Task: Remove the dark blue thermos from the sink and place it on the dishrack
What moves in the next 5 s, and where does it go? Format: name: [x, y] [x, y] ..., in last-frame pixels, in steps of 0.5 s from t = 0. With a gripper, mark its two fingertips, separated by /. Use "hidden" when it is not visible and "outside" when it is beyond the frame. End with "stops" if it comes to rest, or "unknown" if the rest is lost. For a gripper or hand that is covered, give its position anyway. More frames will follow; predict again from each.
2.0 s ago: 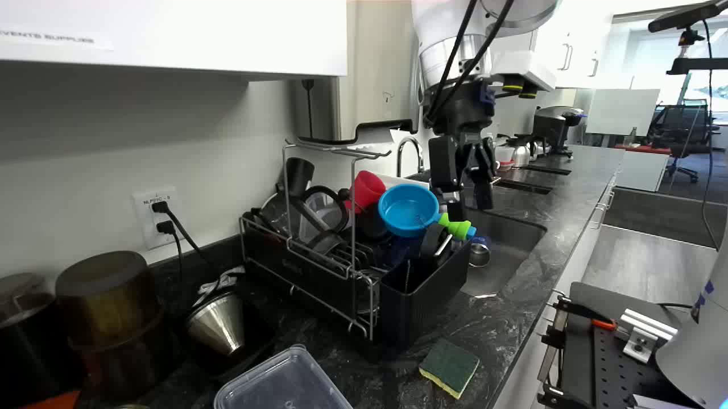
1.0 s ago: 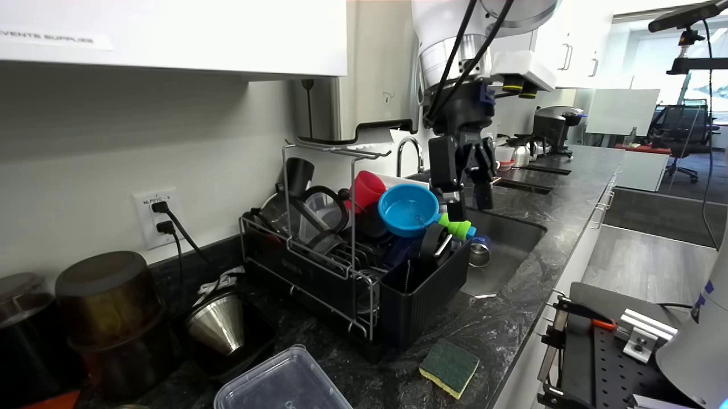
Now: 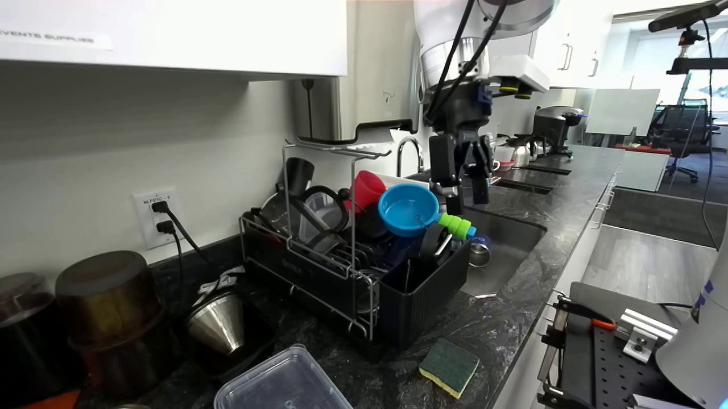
gripper: [478, 203]/[456, 213] [475, 184]/[458, 191] [485, 172]/[471, 181] [491, 176]/[479, 188] [489, 189]/[480, 203] [486, 196]/[481, 213] [486, 201]/[481, 220] [485, 200]/[480, 220] [485, 200]/[480, 220] [484, 202]/[479, 221] [482, 209]/[478, 229]

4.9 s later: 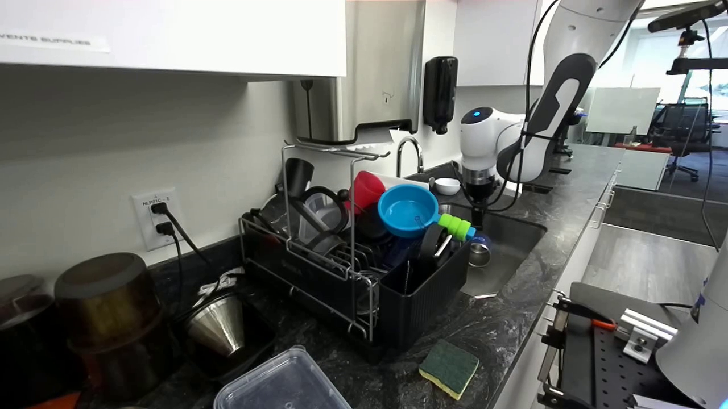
gripper: [481, 209]/[478, 229] [484, 209]/[481, 231] [490, 219]/[488, 242] [492, 228]/[490, 252] [488, 232]/[487, 256] [486, 233]/[484, 257] [485, 231]/[482, 255] [483, 228]/[481, 252] [483, 233]/[481, 257] [482, 236]/[480, 254] [479, 236]/[478, 242]

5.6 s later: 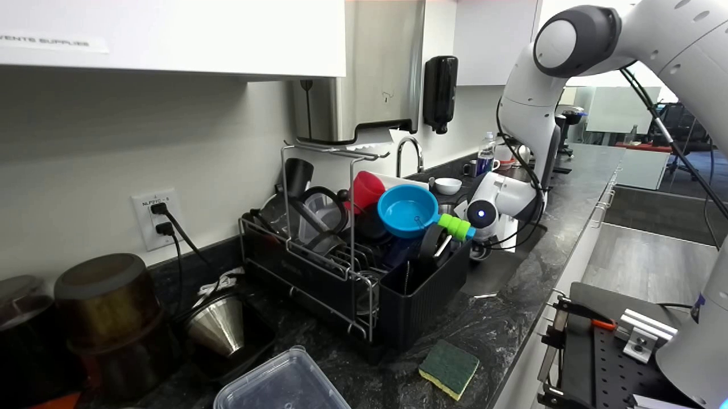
dark blue thermos mug: [478, 251] [478, 253] [477, 249] [473, 237] [472, 231] [473, 225] [481, 218] [489, 212] [489, 201] [488, 189] [490, 181]
gripper: [477, 238]/[477, 240] [477, 244]/[476, 245] [479, 241]/[479, 242] [477, 231]/[476, 232] [477, 227]/[476, 228] [480, 220]/[479, 220] [483, 217]/[482, 217] [490, 216]/[490, 216] [494, 211]/[494, 211] [487, 201]/[487, 201] [488, 194]/[489, 193]

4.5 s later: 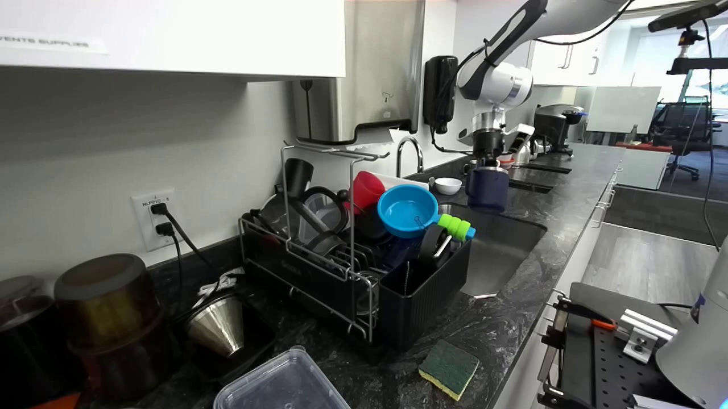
dark blue thermos mug: [488, 189] [491, 181] [492, 174] [487, 175] [486, 175] [497, 169] [517, 159] [523, 162] [516, 171] [489, 169] [467, 169]
gripper: [486, 200]/[487, 200] [489, 193]/[490, 192] [490, 188]/[491, 187] [485, 189]/[485, 188] [485, 189]/[485, 188] [485, 190]/[485, 189] [509, 183]/[509, 182] [518, 177]/[519, 175] [508, 198]/[509, 197] [480, 194]/[481, 193] [462, 196]/[463, 194]

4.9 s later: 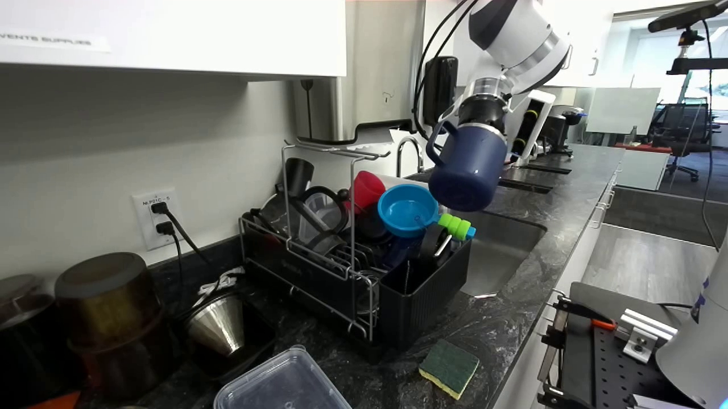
dark blue thermos mug: [468, 167] [464, 174] [462, 176] [460, 174] [459, 172] [453, 175] [443, 181] [434, 187] [419, 189] [411, 190] [410, 189]
gripper: [464, 195]/[465, 193] [461, 204]/[462, 202] [460, 208]/[460, 206] [460, 209]/[460, 206] [458, 206]/[459, 204] [454, 205]/[455, 202] [453, 216]/[453, 213] [438, 217]/[438, 215] [416, 216]/[416, 214] stops

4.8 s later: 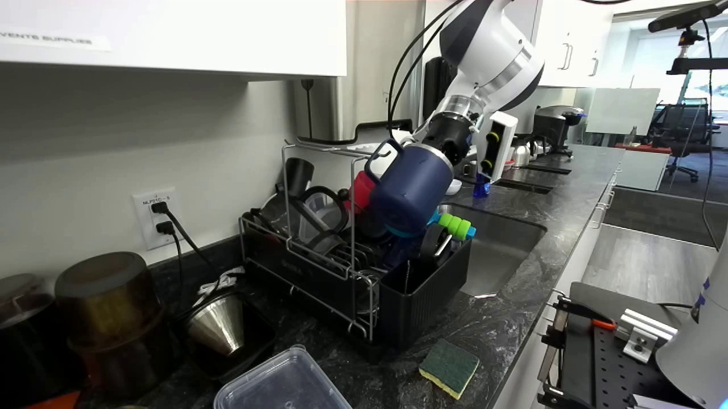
dark blue thermos mug: [411, 190] [409, 188] [407, 186] [406, 187] [408, 189] [401, 195] [395, 198] stops
gripper: [413, 214]/[412, 212] [413, 216]/[412, 214] [409, 212]/[409, 210] [408, 214]/[408, 212] [410, 216]/[410, 214] [412, 219]/[412, 211] [416, 223]/[415, 197] [419, 224]/[418, 190] [420, 222]/[419, 189] [422, 212]/[420, 179] [425, 208]/[423, 176]

